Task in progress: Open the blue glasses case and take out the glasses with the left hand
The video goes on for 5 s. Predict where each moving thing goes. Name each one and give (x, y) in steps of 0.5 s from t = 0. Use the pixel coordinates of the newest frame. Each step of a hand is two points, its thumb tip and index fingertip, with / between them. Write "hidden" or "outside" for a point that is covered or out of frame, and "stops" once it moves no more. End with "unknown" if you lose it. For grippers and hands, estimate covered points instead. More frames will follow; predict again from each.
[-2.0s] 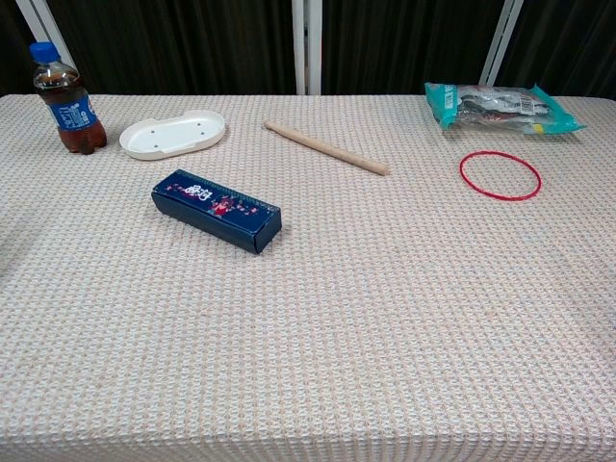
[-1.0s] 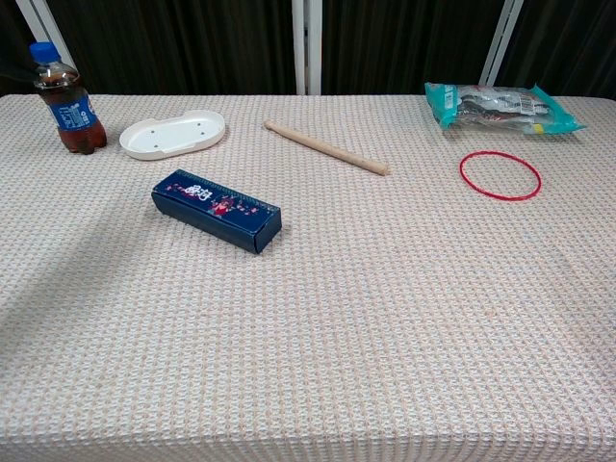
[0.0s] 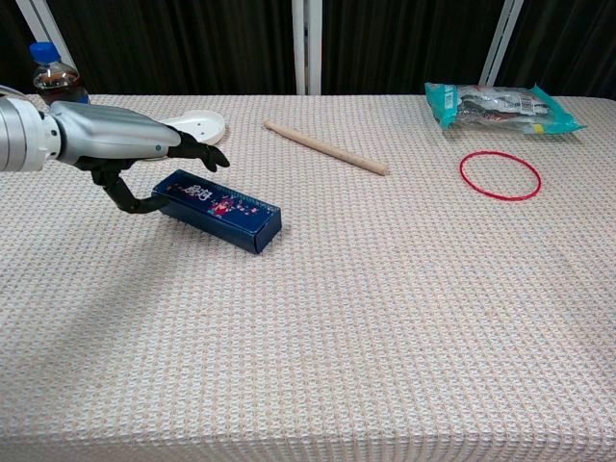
blue glasses case: (217, 211) (205, 212) (200, 213) (200, 213) (200, 213) (200, 213) (203, 210) (201, 207) (199, 204) (204, 204) (208, 210)
left robot hand: (169, 199)/(229, 165) (144, 204)/(201, 179) (119, 208)/(179, 165) (149, 224)/(212, 166) (163, 218)/(216, 173) (169, 220)/(220, 176) (174, 213)/(217, 180) (173, 207)/(211, 182) (175, 202)/(205, 181) (179, 201)/(204, 181) (181, 200)/(203, 184)

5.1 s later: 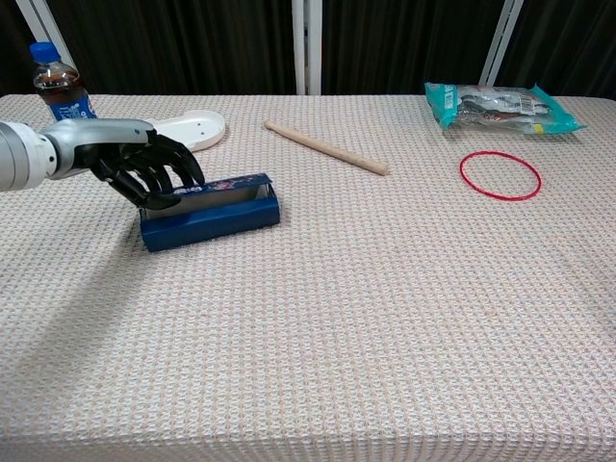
blue glasses case: (209, 212) (204, 207) (203, 201) (202, 198) (202, 200) (202, 200) (203, 200) (203, 200) (198, 212) (184, 242) (182, 251)
left robot hand: (181, 199)/(203, 185) (177, 193)/(194, 179) (172, 179)/(190, 146) (171, 160)/(190, 112) (149, 183)/(181, 127) (111, 227)/(156, 176) (112, 232)/(159, 185) (125, 230)/(172, 183) (145, 250)/(196, 203) (177, 287)/(236, 238) (215, 216)/(269, 158)

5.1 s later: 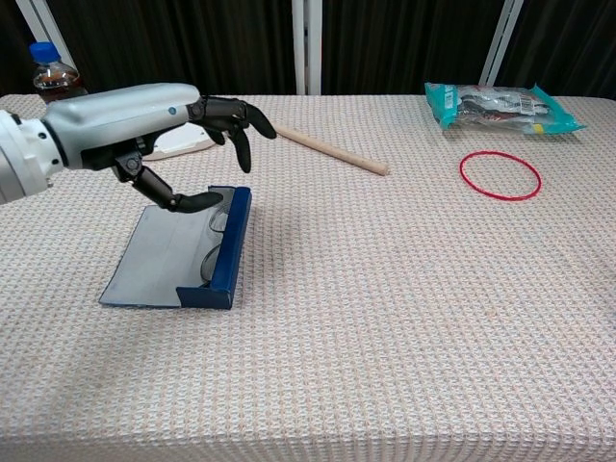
blue glasses case: (182, 252) (180, 252) (170, 255) (150, 263) (144, 266) (141, 268) (141, 268) (141, 268) (141, 268) (145, 264) (157, 244)
wire-frame glasses: (218, 244) (217, 244) (204, 241) (172, 232) (156, 234) (150, 235) (150, 235) (150, 236) (150, 236) (154, 232) (163, 212)
left robot hand: (223, 196)/(275, 137) (246, 231)/(299, 189) (219, 217)/(264, 184) (158, 194)/(198, 167) (130, 196)/(172, 171) (138, 194)/(176, 174) (156, 205)/(186, 191) (161, 222)/(185, 209) (158, 223)/(178, 209) (163, 218)/(182, 205) (172, 195)/(191, 182)

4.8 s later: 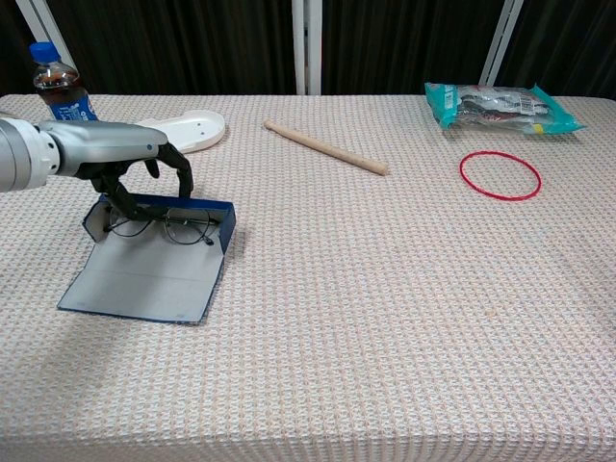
blue glasses case: (151, 257) (166, 223) (168, 219) (166, 223) (169, 227) (169, 227) (169, 227) (169, 227) (169, 227) (167, 227) (163, 227)
wire-frame glasses: (159, 225) (168, 192) (158, 224) (136, 263) (136, 263) (136, 263) (136, 263) (136, 263) (136, 263) (128, 266) (126, 263)
left robot hand: (168, 210)/(188, 197) (177, 173)/(196, 159) (178, 174)/(198, 152) (178, 181)/(196, 158) (178, 188)/(215, 115) (114, 219)/(158, 174) (118, 257)/(162, 213) (129, 271)/(163, 237) (133, 269)/(164, 220) (131, 269)/(160, 221) (130, 261)/(157, 220)

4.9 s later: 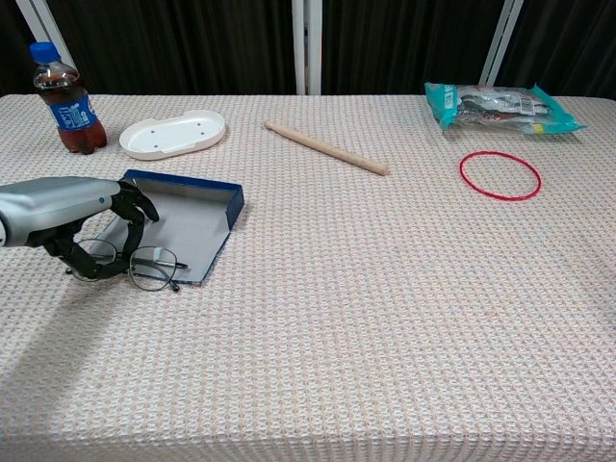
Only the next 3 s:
wire-frame glasses: (125, 265) (129, 257) (131, 251) (167, 256) (271, 282) (314, 299) (314, 297)
left robot hand: (130, 264)/(158, 220) (130, 250)/(152, 218) (132, 245)/(155, 212) (166, 249)/(192, 212) (266, 275)/(293, 233) (310, 291)/(338, 241) (305, 280)/(359, 205)

